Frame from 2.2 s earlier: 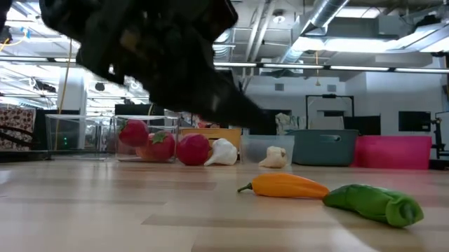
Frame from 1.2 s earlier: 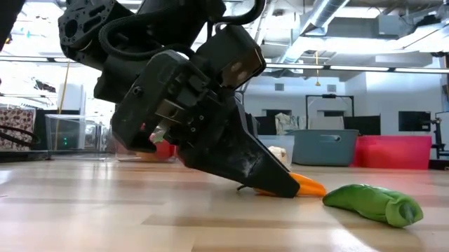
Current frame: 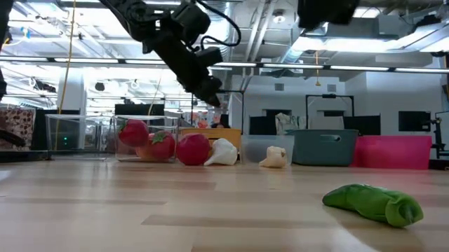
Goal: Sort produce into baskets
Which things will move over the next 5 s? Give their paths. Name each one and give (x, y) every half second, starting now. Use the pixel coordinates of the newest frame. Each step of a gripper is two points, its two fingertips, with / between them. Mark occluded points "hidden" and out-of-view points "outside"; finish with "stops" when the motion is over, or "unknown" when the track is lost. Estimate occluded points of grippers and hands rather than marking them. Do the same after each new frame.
green pepper: (374, 204) (374, 204) (366, 207) (348, 181) (310, 133) (217, 70) hidden hidden hidden hidden hidden
robot's left gripper: (216, 104)/(218, 106) (214, 108)/(221, 110) (214, 111)/(220, 112) (213, 111)/(219, 113) (204, 91)/(206, 92) (168, 46)/(168, 42) (158, 35)/(154, 25) (156, 29)/(151, 19) (164, 66)/(160, 59) (163, 70)/(159, 63) (164, 70)/(160, 63)
robot's right gripper: outside/(307, 25) (316, 55)/(324, 84) (389, 185)/(389, 192) outside/(385, 245) (284, 110)/(285, 114) (215, 77)/(217, 77) (220, 94)/(222, 95) (222, 96)/(230, 98) (254, 101)/(259, 103) (265, 131)/(270, 129) (269, 135)/(273, 133)

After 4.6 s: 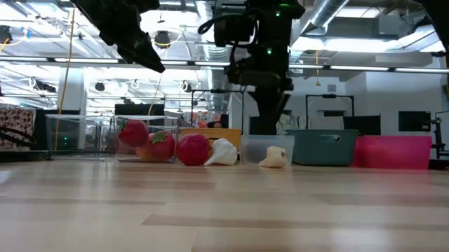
beige garlic bulb: (274, 157) (274, 157) (274, 157) (274, 157) (271, 157) (240, 134) (205, 106) (168, 74) (157, 65) (154, 58) (154, 54)
robot's left gripper: (163, 70)/(159, 63) (164, 70)/(160, 63) (163, 70)/(160, 63) (163, 70)/(160, 63) (163, 70)/(160, 63) (163, 70)/(160, 63) (164, 69)/(161, 62) (163, 69)/(159, 60) (162, 68)/(156, 58) (156, 71)/(148, 62) (158, 72)/(151, 65)
robot's right gripper: (267, 134)/(272, 132) (269, 135)/(274, 132) (266, 136)/(272, 132) (267, 151)/(276, 144) (270, 162)/(278, 153) (266, 158)/(270, 155) (208, 107)/(215, 110) (167, 68)/(175, 74) (155, 54)/(163, 62) (152, 51)/(160, 59) (150, 46)/(158, 54)

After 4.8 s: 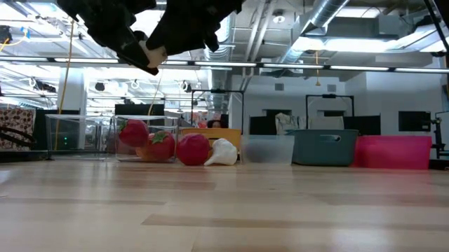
beige garlic bulb: (154, 54) (154, 53) (155, 53) (154, 55) (146, 67) (138, 80) (121, 87) (114, 125) (114, 148) (119, 150) (119, 150)
robot's left gripper: (157, 73)/(149, 66) (159, 72)/(152, 64) (160, 71)/(152, 63) (162, 68)/(155, 61) (163, 69)/(158, 63) (137, 87)/(138, 91) (115, 94)/(118, 99) stops
robot's right gripper: (149, 45)/(157, 53) (150, 47)/(159, 56) (148, 46)/(161, 59) (154, 39)/(166, 52) (179, 30)/(188, 42) (193, 38)/(201, 49) (192, 37)/(200, 49) (193, 38)/(201, 49) (217, 78)/(231, 81) (215, 116)/(233, 115) (215, 128)/(233, 129)

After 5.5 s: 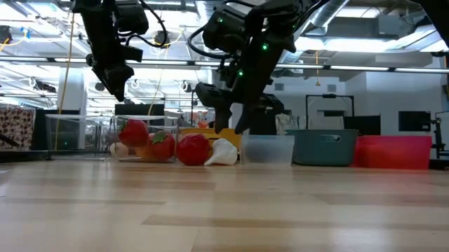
white garlic bulb: (222, 153) (222, 153) (220, 153) (214, 153) (207, 150) (201, 150) (200, 152) stops
red tomato: (193, 149) (193, 149) (191, 149) (182, 148) (176, 148) (175, 149) (176, 150) (171, 149) (165, 148) (169, 149) (172, 149)
robot's left gripper: (113, 95)/(120, 101) (113, 95)/(120, 101) (113, 95)/(120, 101) (114, 95)/(121, 102) (114, 96)/(121, 102) (115, 96)/(121, 102) (116, 98)/(122, 103) (119, 100)/(125, 103) (123, 99)/(127, 102) stops
robot's right gripper: (216, 132)/(235, 134) (215, 131)/(234, 133) (214, 133)/(234, 135) (209, 162)/(228, 161) (210, 162)/(222, 163) (205, 165)/(217, 166) (200, 167)/(218, 168) (189, 162)/(207, 164) (198, 164)/(215, 163) (194, 128)/(210, 131) (193, 130)/(210, 134)

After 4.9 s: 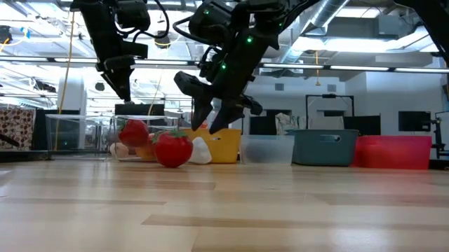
white garlic bulb: (196, 151) (196, 151) (196, 151) (196, 151) (196, 151) (191, 151) stops
robot's right gripper: (193, 129)/(210, 133) (192, 131)/(210, 137) (185, 128)/(203, 134) (190, 132)/(209, 136) (189, 139)/(208, 143) (188, 147)/(204, 151) (191, 148)/(199, 150) (191, 149)/(198, 150) (189, 140)/(196, 142) (193, 134)/(200, 135) (191, 134)/(198, 136)

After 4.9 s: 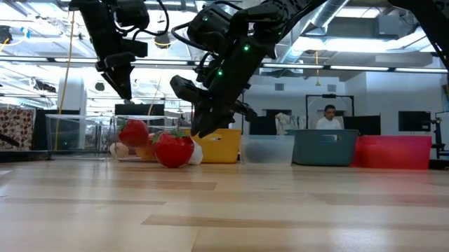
white garlic bulb: (189, 152) (189, 152) (189, 152) (189, 152) (189, 152) (188, 152) (187, 153) (186, 153) (176, 125) (164, 91) (147, 45)
red tomato: (173, 149) (173, 149) (173, 149) (173, 149) (173, 149) (167, 149) (156, 148) (145, 148) (127, 148) (108, 148) (123, 149)
robot's left gripper: (124, 98)/(129, 100) (124, 98)/(129, 100) (124, 98)/(129, 100) (124, 98)/(129, 100) (124, 98)/(129, 100) (124, 98)/(129, 100) (124, 98)/(129, 100) (124, 98)/(129, 100) (124, 94)/(129, 95) (120, 68)/(122, 58) (116, 53)/(115, 30)
robot's right gripper: (192, 134)/(199, 136) (187, 134)/(204, 139) (180, 128)/(202, 137) (180, 128)/(202, 136) (180, 127)/(203, 136) (181, 126)/(204, 134) (177, 149)/(200, 156) (180, 151)/(200, 157) (173, 148)/(189, 154) (158, 90)/(174, 100) (145, 42)/(158, 55)

